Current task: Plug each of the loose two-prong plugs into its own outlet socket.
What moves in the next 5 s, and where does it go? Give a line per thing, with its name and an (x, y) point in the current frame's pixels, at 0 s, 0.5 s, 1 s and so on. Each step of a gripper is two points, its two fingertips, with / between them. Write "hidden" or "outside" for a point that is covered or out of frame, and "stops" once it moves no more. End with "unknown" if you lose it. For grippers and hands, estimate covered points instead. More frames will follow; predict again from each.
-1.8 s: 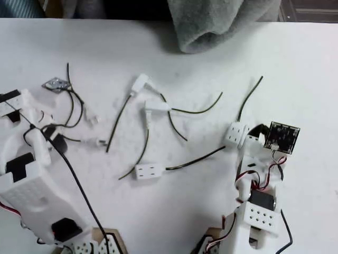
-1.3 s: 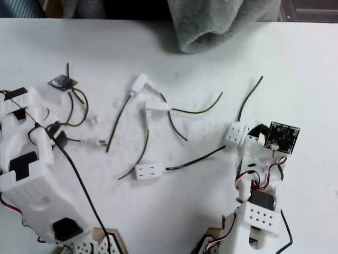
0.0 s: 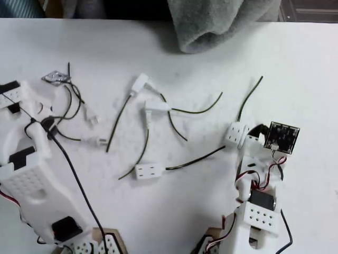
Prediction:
white two-prong plug with black cord: hidden hidden (105, 90) (125, 91) (132, 96) (127, 105) (127, 106) (134, 108) (133, 108) (133, 108) (138, 109)
left gripper: (52, 136)/(50, 129) (63, 108)/(58, 103) (112, 88)/(104, 89) (135, 83)/(122, 83) (140, 87)/(128, 90) (132, 95)/(126, 101) (132, 97)/(126, 103) (139, 100)/(133, 105) (138, 101)/(132, 106) (136, 101)/(130, 101) (143, 102)/(137, 103)
right gripper: (260, 125)/(265, 126) (260, 125)/(265, 126) (260, 125)/(265, 126) (260, 125)/(265, 126) (260, 126)/(265, 126) (252, 124)/(258, 124) (214, 112)/(221, 110) (162, 133)/(168, 129) (145, 114)/(152, 108) (153, 90)/(160, 86) (157, 81)/(163, 79)

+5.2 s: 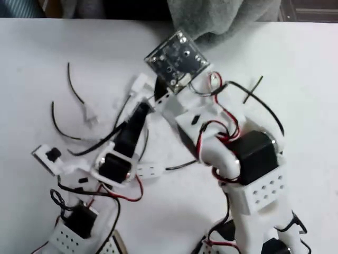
white two-prong plug with black cord: (140, 109) (141, 109) (142, 109) (144, 109) (146, 109) (148, 110) (145, 107) (128, 104) (110, 110) (105, 120) (100, 131)
left gripper: (146, 103)/(139, 104) (146, 104)/(140, 104) (147, 104)/(141, 104) (149, 105)/(143, 105) (151, 106)/(145, 106) (152, 106)/(146, 106) (148, 105)/(143, 105) (131, 101)/(125, 103) (116, 105)/(110, 106) (112, 115)/(105, 116) (108, 125)/(100, 126)
right gripper: (158, 78)/(165, 76) (159, 87)/(166, 84) (160, 96)/(167, 92) (161, 93)/(167, 89) (161, 88)/(167, 84) (161, 82)/(167, 78) (212, 80)/(220, 77) (293, 101)/(301, 99) (289, 134)/(298, 134) (268, 139)/(279, 139) (248, 144)/(260, 144)

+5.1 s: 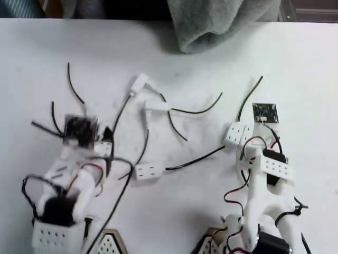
left gripper: (108, 127)/(99, 128) (116, 123)/(109, 122) (124, 123)/(117, 121) (126, 144)/(119, 141) (127, 148)/(121, 145) (134, 151)/(127, 148) (141, 156)/(134, 153) (143, 160)/(136, 157) (142, 161)/(135, 158) (145, 164)/(138, 161) (148, 168)/(141, 164)

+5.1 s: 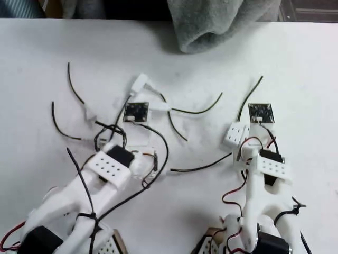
white outlet socket with black cord: (154, 169) (149, 156) (145, 145) (145, 144) (145, 143) (146, 143) hidden hidden hidden hidden hidden
white socket with inserted plug and black cords: (156, 108) (156, 108) (155, 107) (155, 107) (155, 107) (155, 107) (143, 99) (131, 90) (119, 82) stops
white socket with inserted plug and black cords: (143, 85) (143, 85) (143, 85) (143, 85) (143, 85) (143, 85) (143, 86) (144, 87) (145, 88) (145, 90) (144, 92)
left gripper: (148, 168)/(142, 165) (143, 155)/(136, 151) (140, 145)/(133, 140) (143, 150)/(138, 141) (143, 151)/(139, 141) (144, 153)/(141, 141) (138, 122)/(133, 112) (132, 90)/(125, 84) (126, 59)/(117, 55) (99, 61)/(91, 57) (71, 63)/(64, 59)

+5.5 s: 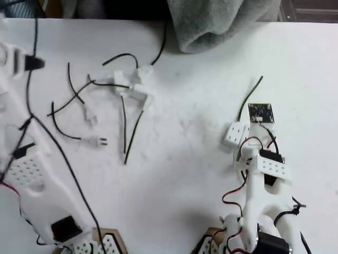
white outlet socket with black cord: (247, 138) (247, 138) (247, 138) (247, 138) hidden hidden hidden hidden hidden (183, 147) (183, 147)
left gripper: (44, 65)/(38, 60) (53, 105)/(49, 100) (64, 125)/(61, 120) (75, 137)/(71, 133) (80, 138)/(77, 133) (80, 137)/(76, 132) (80, 138)/(77, 132) (80, 138)/(77, 132) (82, 138)/(79, 133) (83, 138)/(80, 133) (84, 136)/(79, 128)
right gripper: (241, 144)/(255, 144) (241, 144)/(255, 144) (241, 141)/(255, 143) (240, 138)/(255, 141) (241, 136)/(256, 140) (250, 129)/(265, 133) (231, 120)/(246, 123) (208, 123)/(224, 124) (193, 133)/(209, 133) (178, 143)/(194, 143) (198, 150)/(217, 149)

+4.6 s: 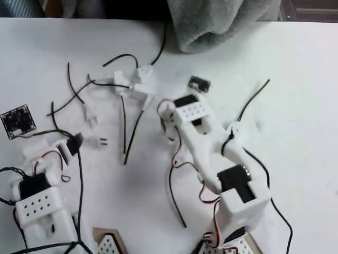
left gripper: (83, 138)/(80, 133) (84, 136)/(78, 127) (85, 134)/(76, 121) (78, 143)/(71, 114) (88, 141)/(84, 119) (95, 150)/(91, 129) (93, 154)/(89, 132) (94, 154)/(90, 132) (97, 151)/(94, 132) (100, 152)/(97, 132) (104, 152)/(100, 132)
right gripper: (175, 145)/(191, 144) (204, 152)/(223, 150) (234, 158)/(255, 156) (245, 163)/(267, 161) stops

